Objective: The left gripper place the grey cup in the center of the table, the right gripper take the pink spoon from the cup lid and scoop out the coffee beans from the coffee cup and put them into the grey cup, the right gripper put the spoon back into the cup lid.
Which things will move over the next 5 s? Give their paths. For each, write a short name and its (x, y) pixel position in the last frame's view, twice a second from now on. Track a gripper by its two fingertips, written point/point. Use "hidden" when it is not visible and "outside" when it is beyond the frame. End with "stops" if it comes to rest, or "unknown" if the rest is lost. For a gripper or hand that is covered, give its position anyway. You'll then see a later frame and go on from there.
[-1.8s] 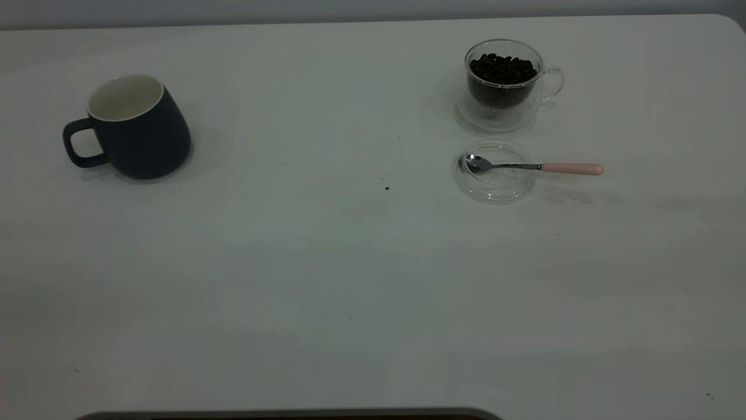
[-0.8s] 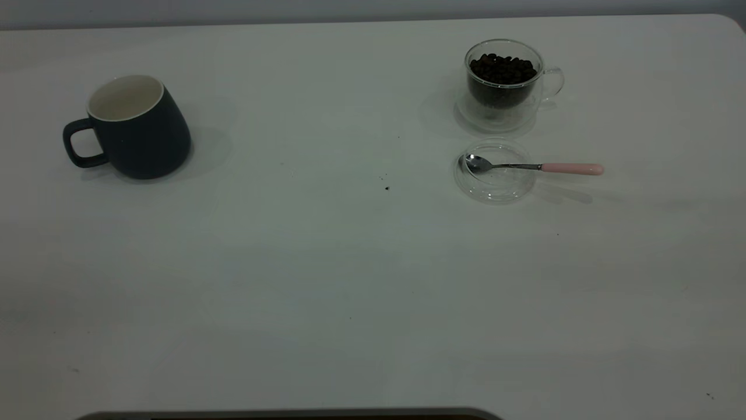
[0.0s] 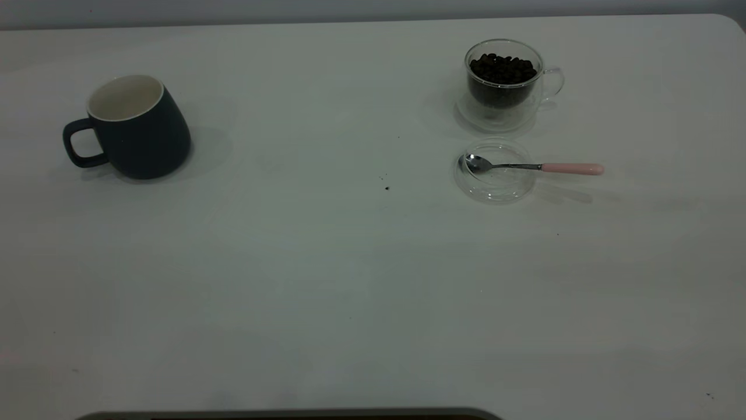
dark grey cup: (132, 127) (132, 127) (132, 127) (132, 127) (153, 126) (230, 123) (317, 121) (324, 121) stops
robot's left gripper: outside outside outside (27, 46)/(35, 88) (81, 78)/(83, 119) (185, 84)/(182, 126) (276, 79)/(275, 123) (181, 32)/(207, 73) outside outside outside

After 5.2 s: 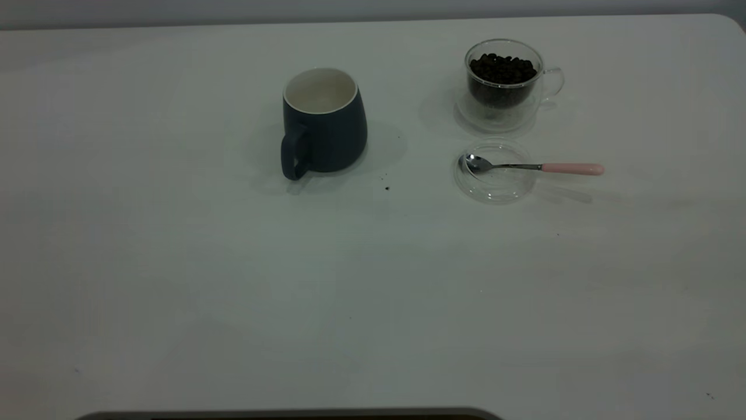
robot's right gripper: outside outside outside outside outside outside outside outside outside outside (686, 9)/(742, 45)

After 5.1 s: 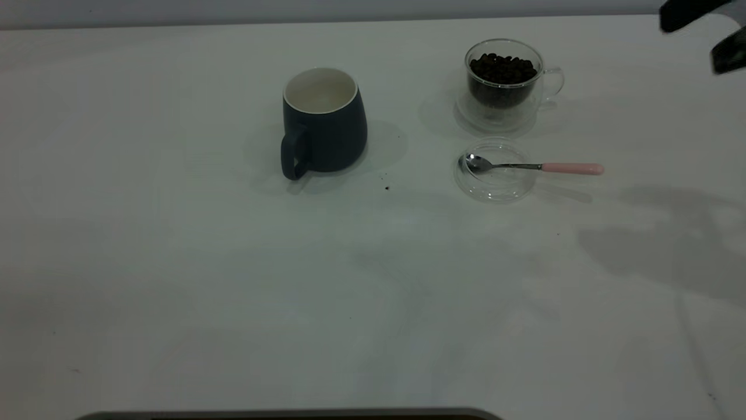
pink-handled spoon: (533, 167) (533, 167) (533, 167) (533, 167) (533, 167) (533, 167) (530, 163) (527, 157) (545, 141) (556, 71) (563, 47)
robot's right gripper: (669, 27)/(718, 66) (623, 98)/(655, 141) (599, 136)/(623, 179) (589, 157)/(612, 197) (576, 152)/(596, 192) (561, 146)/(581, 185) (560, 146)/(573, 170) (567, 155)/(572, 164) (593, 147)/(596, 154) (614, 68)/(616, 76) (628, 17)/(631, 24)

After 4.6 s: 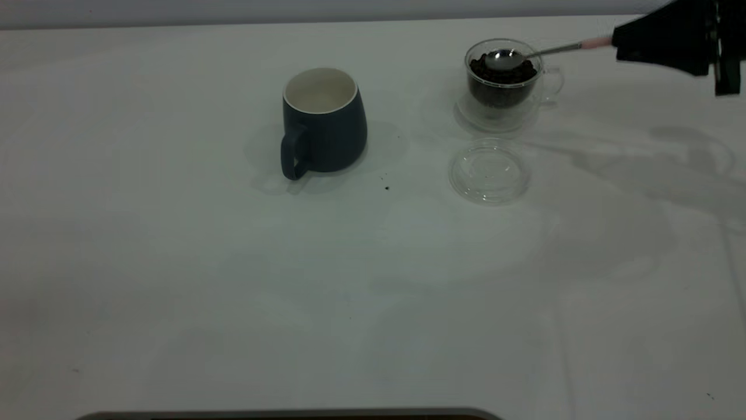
pink-handled spoon: (559, 50) (565, 46) (557, 53) (551, 60) (550, 60) (551, 56) (554, 51) (531, 48) (466, 47) (400, 46) (377, 50)
robot's right gripper: (619, 45)/(621, 53) (624, 24)/(627, 31) (601, 44)/(604, 50) (600, 51)/(603, 58) (600, 50)/(603, 58) (605, 48)/(606, 56) (614, 46)/(615, 55) (579, 42)/(580, 51) (491, 38)/(493, 47) (445, 38)/(448, 47) (418, 38)/(420, 46)

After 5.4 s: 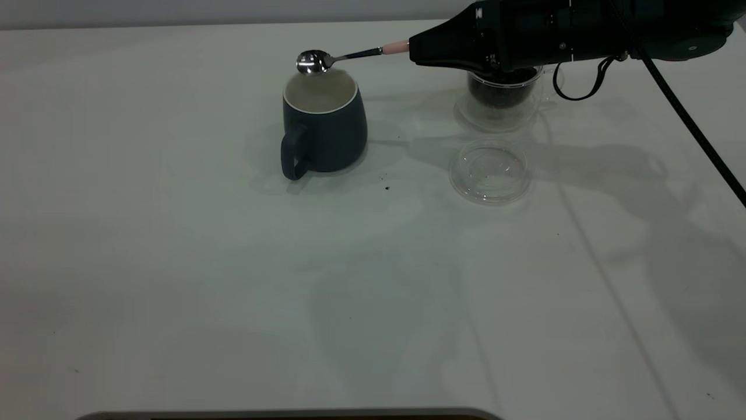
pink-handled spoon: (366, 54) (393, 43) (509, 89) (549, 145) (542, 155) (529, 163) (520, 161) (517, 167) stops
robot's right gripper: (416, 49)/(418, 51) (453, 23)/(455, 29) (565, 78)/(568, 88) (601, 140)/(603, 148) (590, 151)/(593, 159) (574, 163)/(576, 171) (563, 165)/(565, 172) (557, 169)/(561, 184) (576, 139)/(583, 172) (685, 143)/(714, 178) outside

